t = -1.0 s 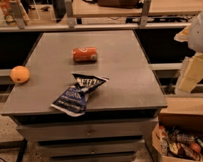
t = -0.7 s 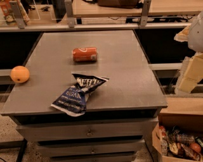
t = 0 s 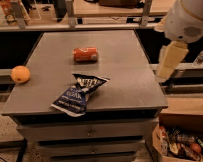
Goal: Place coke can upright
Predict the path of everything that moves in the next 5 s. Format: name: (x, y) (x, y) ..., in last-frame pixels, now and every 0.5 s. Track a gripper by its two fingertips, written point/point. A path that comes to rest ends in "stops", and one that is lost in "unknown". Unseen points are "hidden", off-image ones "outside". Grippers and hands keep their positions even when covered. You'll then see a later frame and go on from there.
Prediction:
robot gripper: (160, 80)/(155, 29) (132, 63)/(126, 19) (107, 57)/(103, 16) (90, 55)/(88, 17) (89, 56)/(87, 19) (87, 62)/(85, 25) (85, 65)/(84, 29) (83, 66)/(83, 31) (81, 68)/(81, 34) (79, 67)/(79, 41) (77, 64)/(76, 45)

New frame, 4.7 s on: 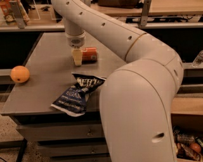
red coke can: (85, 54) (83, 53) (82, 50) (82, 47) (83, 46) (82, 46) (80, 45) (80, 45) (82, 48) (85, 51) (85, 52)
robot gripper: (78, 66)/(78, 43) (76, 63)/(75, 46) (75, 59)/(74, 44) (74, 54)/(75, 40) (73, 51)/(75, 37) (72, 48)/(75, 34) (71, 45)/(75, 32) (71, 44)/(75, 31) (73, 46)/(77, 35) (77, 49)/(82, 37) (81, 52)/(90, 35)

